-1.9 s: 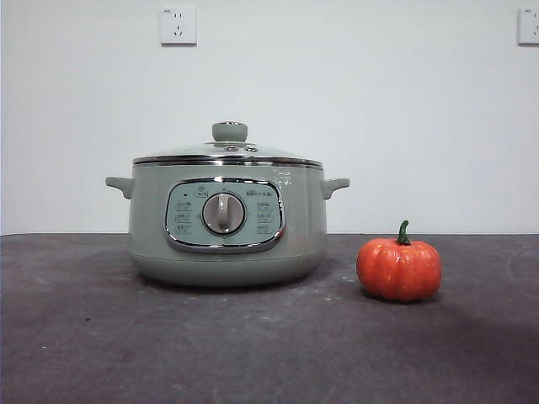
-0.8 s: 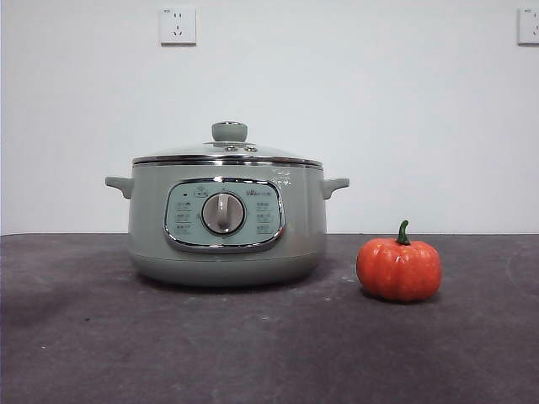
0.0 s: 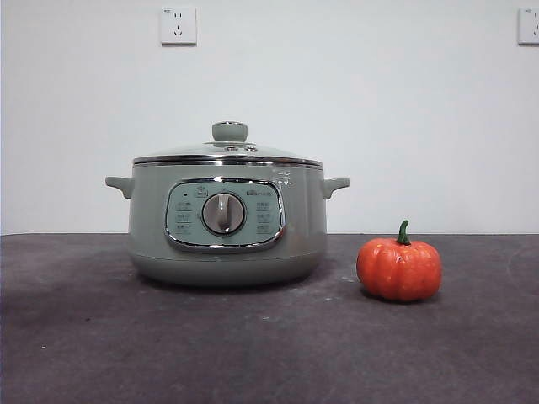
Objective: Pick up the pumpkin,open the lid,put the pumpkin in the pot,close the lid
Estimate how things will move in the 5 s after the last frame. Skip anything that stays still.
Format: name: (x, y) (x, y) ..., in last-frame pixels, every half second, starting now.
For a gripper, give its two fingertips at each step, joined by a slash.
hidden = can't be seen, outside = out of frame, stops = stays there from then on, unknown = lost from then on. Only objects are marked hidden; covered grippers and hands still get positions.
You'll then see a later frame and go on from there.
orange pumpkin: (399, 267) (399, 267) (399, 267) (399, 267) (403, 268) (410, 201) (447, 64) (469, 14) (463, 9) (461, 7) (457, 5)
glass lid with green knob: (228, 149) (228, 149) (228, 149) (228, 149) (228, 149) (228, 149) (228, 149) (228, 149) (228, 149) (228, 149) (222, 132)
left gripper: outside outside outside outside outside outside (147, 80)/(197, 41) (185, 117)/(234, 90) (213, 140)/(260, 126) (215, 139)/(254, 132) (209, 117)/(244, 112)
right gripper: outside outside outside (370, 204)/(434, 216) (361, 261)/(431, 259) (369, 206)/(442, 201) (400, 58)/(485, 70) (418, 3)/(510, 22) (414, 0)/(506, 17) (411, 0)/(504, 17) (408, 0)/(500, 15)

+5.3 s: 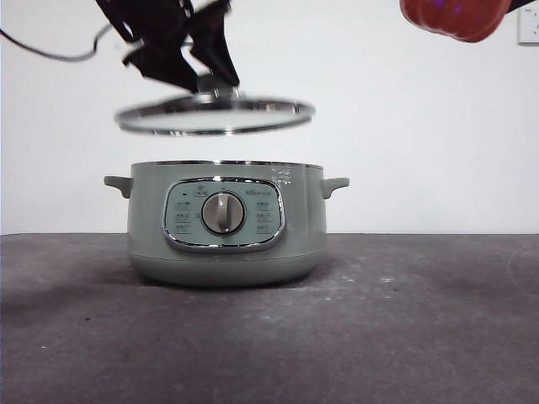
orange pumpkin: (455, 4) (391, 32) (275, 91) hidden hidden hidden hidden hidden hidden hidden hidden
glass lid with green knob: (215, 111) (139, 10) hidden hidden hidden hidden (148, 20) (201, 93) (223, 134) (227, 146) (229, 147)
left gripper: (200, 90)/(237, 85) outside outside outside outside outside outside (190, 70)/(228, 68) (212, 117)/(247, 116) (216, 132)/(250, 130) (218, 135)/(256, 133)
right gripper: (406, 0)/(497, 14) (346, 18)/(428, 45) (231, 108)/(298, 126) (201, 206)/(267, 210) (198, 215)/(275, 220) (243, 31)/(308, 43) outside outside outside outside outside

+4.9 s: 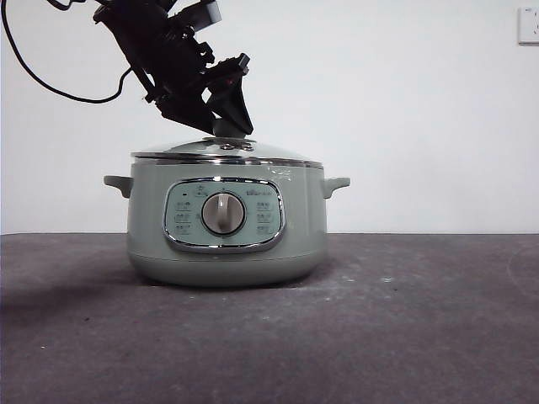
left gripper: (216, 135)/(251, 133) (221, 137)/(272, 131) (204, 75)/(251, 61) outside outside outside outside outside outside outside outside

